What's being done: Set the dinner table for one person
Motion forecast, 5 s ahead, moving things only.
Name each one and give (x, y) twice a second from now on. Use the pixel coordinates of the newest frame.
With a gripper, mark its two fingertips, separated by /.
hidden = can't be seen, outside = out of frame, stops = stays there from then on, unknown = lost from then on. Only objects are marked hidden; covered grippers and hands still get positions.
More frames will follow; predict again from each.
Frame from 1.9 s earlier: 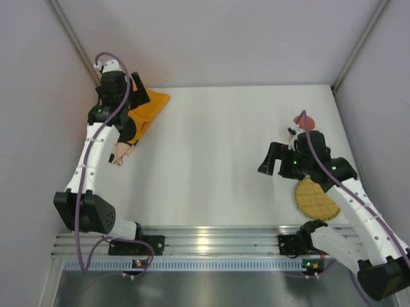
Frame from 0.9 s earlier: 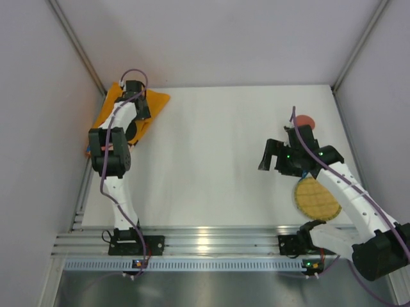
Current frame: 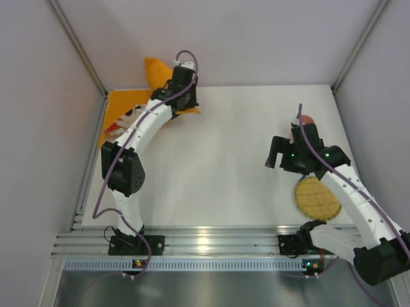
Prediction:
orange Mickey Mouse placemat: (143, 106) (200, 123) (200, 123) (200, 123) (200, 123) (201, 123) (203, 128) (202, 145) (202, 145) (216, 154) (216, 156)
robot's left gripper: (191, 102)/(191, 102) (217, 130)/(238, 128) (145, 137)/(163, 127) (139, 132)/(155, 123) (147, 130)/(150, 129) (149, 131)/(149, 131) (153, 145)/(153, 145) (135, 195)/(157, 183) (150, 171)/(170, 163) (153, 159)/(171, 151) (154, 157)/(172, 150)
robot's right gripper: (267, 164)/(290, 168) (278, 168)/(303, 173) (278, 171)/(303, 176) (275, 174)/(299, 179) (273, 175)/(298, 180) (272, 176)/(297, 180) (269, 179)/(293, 182) (254, 166)/(275, 169) (235, 132)/(235, 132) (253, 158)/(253, 158) (259, 163)/(260, 163)

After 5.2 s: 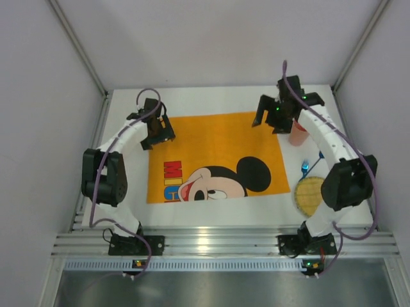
pink cup: (301, 130) (302, 130) (292, 123) (265, 111) (263, 124) (266, 137) (268, 146) stops
round yellow woven plate: (318, 198) (318, 198) (318, 198) (318, 198) (318, 198) (318, 198) (318, 198) (318, 198) (316, 199) (313, 200) (242, 165)
robot's left gripper: (153, 148)/(171, 140) (162, 143)/(181, 135) (161, 150)/(181, 144) (163, 150)/(182, 144) (163, 150)/(182, 144) (240, 150)/(257, 152) (279, 185)/(296, 190) (286, 194)/(302, 198) (304, 195)/(306, 195) (299, 192)/(299, 192) (233, 136)/(233, 136)
robot's right gripper: (255, 125)/(274, 132) (314, 124)/(331, 137) (311, 132)/(312, 133) (275, 112)/(276, 113) (258, 120)/(274, 124) (313, 145)/(334, 160) (313, 171)/(331, 189) (321, 157)/(337, 178) (327, 154)/(342, 176) (340, 125)/(358, 147) (287, 132)/(303, 148)

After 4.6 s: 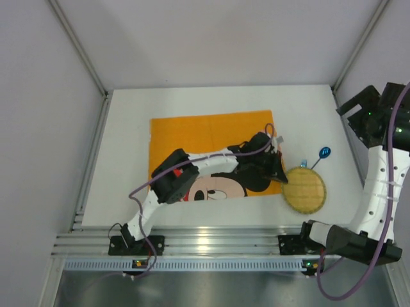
pink cup: (268, 146) (268, 146) (268, 146) (266, 145) (268, 126) (268, 118) (263, 129) (261, 129) (257, 127) stops
round yellow woven plate: (304, 190) (220, 157) (195, 165) (190, 176) (193, 175) (195, 175) (196, 175) (196, 175) (197, 175) (201, 172) (207, 167)
robot's left gripper: (287, 180)/(287, 180) (206, 140)/(206, 140) (166, 178)/(184, 170) (171, 175)/(188, 168) (172, 170)/(189, 163) (177, 169)/(193, 162) (178, 166)/(194, 158) (178, 167)/(192, 159) (179, 167)/(193, 159) (183, 165)/(191, 161) (190, 160)/(190, 160)
robot's right gripper: (339, 111)/(358, 133) (274, 145)/(291, 158) (267, 143)/(280, 158) (262, 138)/(272, 154) (265, 139)/(265, 140) (262, 98)/(262, 98) (255, 126)/(256, 126) (247, 113)/(257, 121) (240, 119)/(250, 125) (239, 113)/(249, 120) (275, 92)/(285, 101)

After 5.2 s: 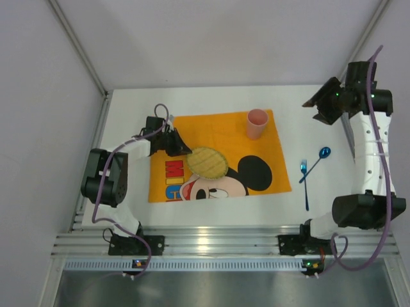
round yellow woven plate: (207, 162) (212, 151) (213, 155) stops
blue fork: (305, 183) (305, 183) (305, 183) (306, 183) (302, 182) (292, 176) (235, 151) (174, 170) stops
blue spoon: (316, 163) (316, 163) (316, 163) (316, 163) (318, 166) (322, 180) stops
robot's left gripper: (191, 152)/(191, 152) (198, 142)/(198, 142) (193, 149)/(206, 141) (189, 150)/(203, 143) (186, 151)/(200, 144) (183, 150)/(198, 142) (163, 140)/(181, 131) (127, 155)/(148, 142) (129, 160)/(150, 149) (149, 160)/(167, 150) (156, 157)/(173, 148)
robot's right gripper: (304, 105)/(313, 115) (312, 130)/(322, 139) (307, 172)/(316, 181) (303, 176)/(311, 182) (305, 176)/(305, 177) (297, 168)/(297, 169) (236, 138)/(236, 138) (171, 161)/(171, 161) (178, 156)/(187, 157) (309, 158)/(317, 168) (321, 181)/(328, 191)

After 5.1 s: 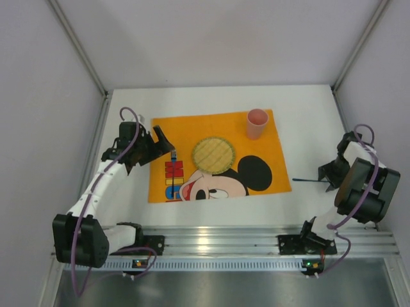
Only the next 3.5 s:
blue spoon: (322, 180) (319, 175) (302, 150) (248, 167) stops
robot's left gripper: (156, 157)/(174, 148) (156, 158)/(174, 149) (159, 158)/(176, 149) (155, 154)/(173, 145) (150, 157)/(168, 148) (150, 158)/(168, 149) (141, 160)/(161, 150) (119, 161)/(142, 153)
robot's right gripper: (321, 181)/(328, 191) (326, 181)/(326, 181) (304, 147)/(304, 148) (247, 162)/(247, 162) (246, 158)/(247, 158) (242, 155)/(253, 155) (256, 174)/(275, 169) (267, 182)/(286, 180)

